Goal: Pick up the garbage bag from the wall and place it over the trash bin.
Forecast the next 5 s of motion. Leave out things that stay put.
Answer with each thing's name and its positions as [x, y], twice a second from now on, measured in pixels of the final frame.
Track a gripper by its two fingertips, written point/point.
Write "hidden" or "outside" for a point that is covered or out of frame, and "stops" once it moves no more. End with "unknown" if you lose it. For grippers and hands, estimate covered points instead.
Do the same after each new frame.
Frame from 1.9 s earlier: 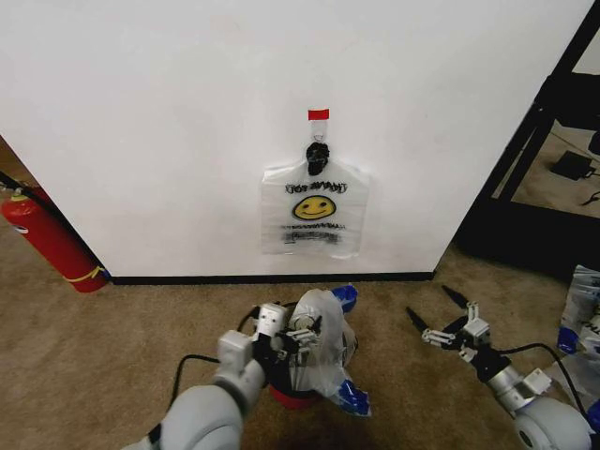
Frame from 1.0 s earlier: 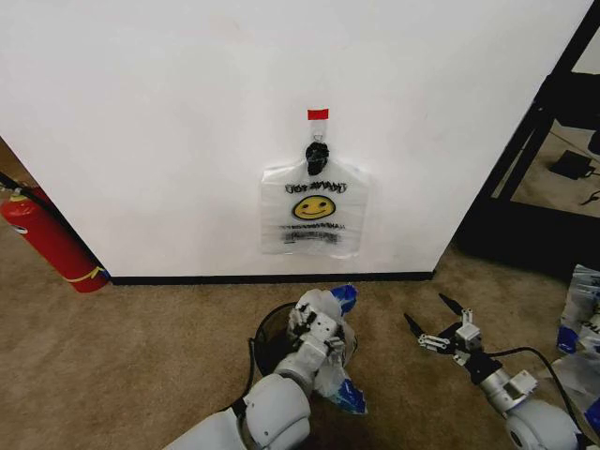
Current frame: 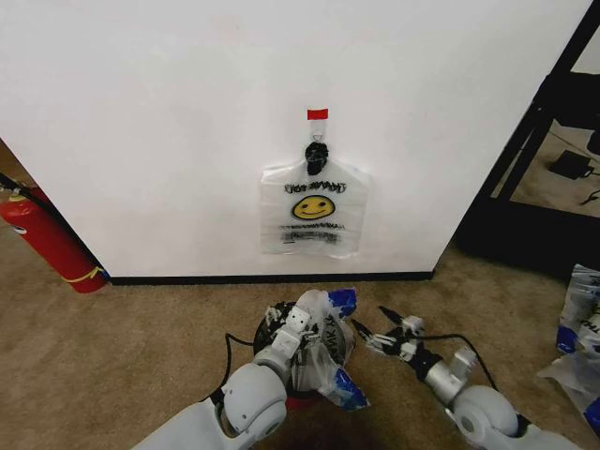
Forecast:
clear plastic bag with blue handles: [324, 347] [323, 347] [324, 349] [328, 353] [331, 350] [334, 334] [335, 320] [329, 318] [325, 317] [323, 316] [319, 313]
black mesh trash bin with red base: [300, 352] [300, 352] [301, 355] [303, 360] [305, 355] [305, 334] [304, 316] [298, 314] [294, 313] [297, 316] [305, 320]
robot's left gripper: [283, 304]/[313, 322] [279, 307]/[309, 322] [281, 308]/[312, 324] [281, 310]/[311, 326] [286, 312]/[320, 330] [276, 268]/[315, 289] [296, 276]/[334, 304] [302, 288]/[326, 303] [305, 281]/[311, 285] [288, 279]/[288, 279] [265, 274]/[265, 274]
robot's right gripper: [377, 306]/[354, 318] [353, 311]/[329, 325] [341, 322]/[324, 332] [337, 331]/[333, 333] [336, 327]/[335, 327] [351, 308]/[350, 308] [346, 295]/[345, 295] [334, 293]/[334, 294] [335, 293]/[335, 293] [335, 293]/[334, 294] [349, 292]/[349, 292]

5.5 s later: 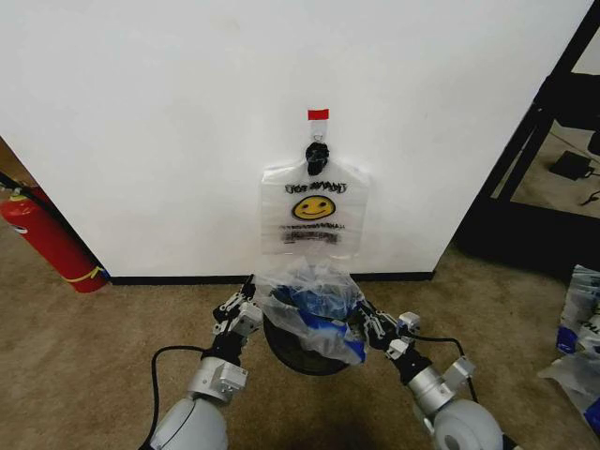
clear plastic bag with blue handles: [316, 309] [321, 312] [328, 312] [327, 313] [323, 309] [320, 305] [320, 309] [320, 316] [320, 313] [319, 306] [317, 294]
black mesh trash bin with red base: [312, 324] [315, 320] [320, 311] [321, 308] [316, 305] [312, 303] [312, 308] [311, 324] [312, 324] [312, 320] [313, 307]
robot's left gripper: [251, 277]/[252, 277] [262, 284]/[268, 289] [275, 265]/[293, 287] [296, 280]/[303, 310] [310, 288]/[308, 311] [311, 285]/[309, 298] [310, 292]/[310, 293] [278, 251]/[278, 251] [265, 261]/[265, 261] [264, 266]/[264, 266] [241, 245]/[251, 260]
robot's right gripper: [357, 296]/[357, 296] [361, 289]/[360, 290] [363, 285]/[362, 285] [360, 283]/[360, 283] [357, 281]/[357, 281] [353, 280]/[353, 280] [352, 281]/[352, 282] [350, 292]/[349, 292] [352, 292]/[352, 292] [358, 277]/[357, 278] [360, 276]/[359, 276]

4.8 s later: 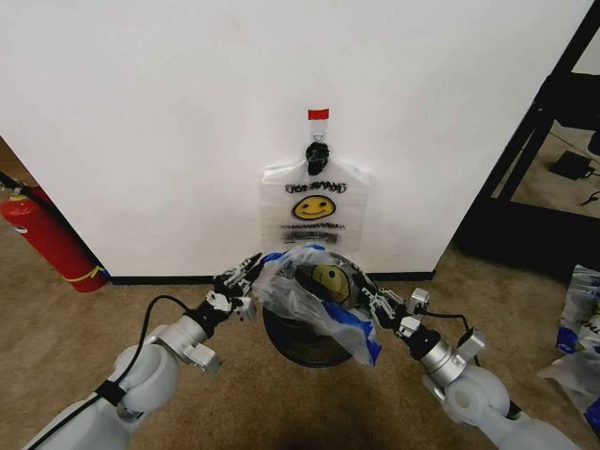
clear plastic bag with blue handles: [317, 298] [318, 287] [322, 272] [310, 267] [300, 263] [297, 260] [300, 257] [307, 252] [311, 250] [315, 248] [316, 250]
black mesh trash bin with red base: [311, 313] [316, 298] [320, 282] [308, 277] [297, 274] [295, 269] [297, 265] [302, 257] [305, 254] stops
robot's left gripper: [255, 252]/[258, 261] [237, 247]/[255, 271] [243, 256]/[284, 268] [299, 320]/[335, 325] [302, 310]/[330, 314] [315, 310]/[324, 312] [319, 311]/[319, 311] [301, 305]/[301, 305] [315, 325]/[315, 325] [290, 312]/[290, 312] [276, 304]/[276, 304]
robot's right gripper: [359, 275]/[358, 276] [361, 270]/[360, 270] [365, 260]/[365, 261] [351, 259]/[350, 259] [339, 257]/[339, 257] [339, 253]/[338, 253] [341, 251]/[340, 251] [349, 246]/[348, 246] [355, 243]/[355, 243] [357, 248]/[356, 248] [364, 248]/[364, 248]

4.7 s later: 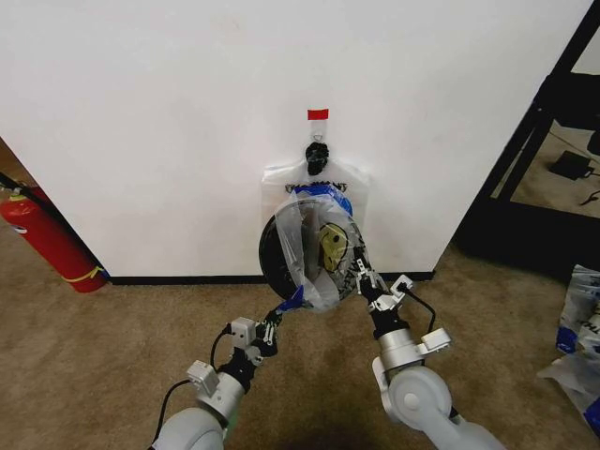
clear plastic bag with blue handles: [316, 247] [316, 251] [317, 255] [317, 259] [292, 273] [281, 280] [286, 281] [292, 278] [294, 280] stops
black mesh trash bin with red base: [308, 252] [310, 257] [312, 262] [314, 266] [289, 278] [280, 282] [285, 279] [292, 278] [294, 280] [297, 283] [300, 280]
robot's left gripper: [278, 305]/[278, 305] [275, 304]/[275, 304] [254, 304]/[270, 316] [238, 268]/[278, 286] [245, 284]/[285, 296] [240, 292]/[266, 302] [250, 294]/[256, 297] [246, 292]/[246, 293] [244, 299]/[244, 300] [233, 297]/[233, 297] [253, 302]/[253, 302]
robot's right gripper: [362, 249]/[361, 248] [365, 249]/[365, 248] [368, 245]/[368, 245] [360, 256]/[359, 255] [330, 267]/[329, 267] [323, 270]/[322, 270] [328, 269]/[328, 269] [340, 265]/[340, 265] [347, 263]/[347, 263] stops

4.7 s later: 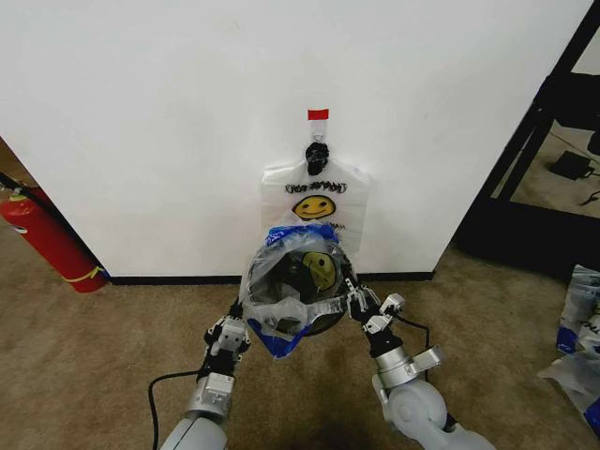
clear plastic bag with blue handles: [295, 284] [297, 278] [300, 272] [302, 265] [298, 266] [295, 266] [293, 264] [294, 263] [292, 266] [288, 269] [287, 270]
black mesh trash bin with red base: [298, 284] [301, 277] [303, 271] [306, 264] [303, 265] [300, 265] [298, 263] [298, 263] [296, 265] [292, 267] [291, 267]
robot's left gripper: [238, 299]/[238, 299] [256, 297]/[256, 297] [231, 289]/[252, 297] [195, 283]/[235, 298] [261, 314]/[295, 347] [272, 305]/[291, 335] [280, 318]/[287, 329] [283, 324]/[283, 324] [285, 321]/[288, 326] [280, 317]/[291, 341] [275, 314]/[291, 347]
robot's right gripper: [347, 266]/[347, 266] [345, 266]/[345, 266] [347, 260]/[347, 260] [358, 251]/[357, 251] [354, 251]/[354, 251] [350, 254]/[349, 254] [349, 253]/[349, 253] [350, 252]/[350, 252] [348, 253]/[347, 253] [341, 254]/[341, 254] [340, 254]/[340, 254]

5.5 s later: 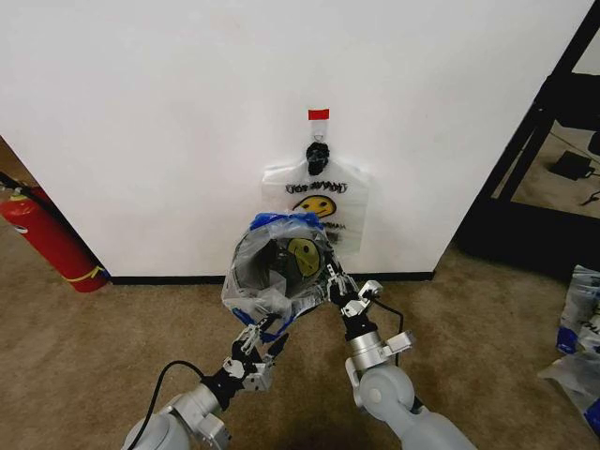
clear plastic bag with blue handles: [277, 272] [282, 270] [284, 270] [283, 272] [284, 273] [294, 269] [290, 291] [276, 310] [267, 320] [265, 327] [261, 337]
black mesh trash bin with red base: [280, 269] [284, 267] [285, 267] [284, 271] [285, 273] [295, 270] [290, 292] [277, 312] [268, 323] [266, 330] [262, 341]
robot's left gripper: [276, 316]/[285, 334] [283, 332]/[283, 332] [285, 335]/[285, 335] [279, 340]/[279, 340] [253, 321]/[253, 321] [215, 315]/[223, 325] [193, 236]/[228, 261] [224, 252]/[259, 280] [220, 249]/[239, 262] [232, 259]/[232, 259] [224, 275]/[224, 275]
robot's right gripper: [331, 252]/[330, 252] [335, 251]/[335, 251] [337, 252]/[337, 252] [331, 256]/[331, 255] [333, 260]/[332, 260] [343, 254]/[343, 254] [335, 276]/[334, 276] [318, 291]/[318, 291] [310, 296]/[310, 296] [310, 300]/[310, 300] [307, 308]/[306, 309]

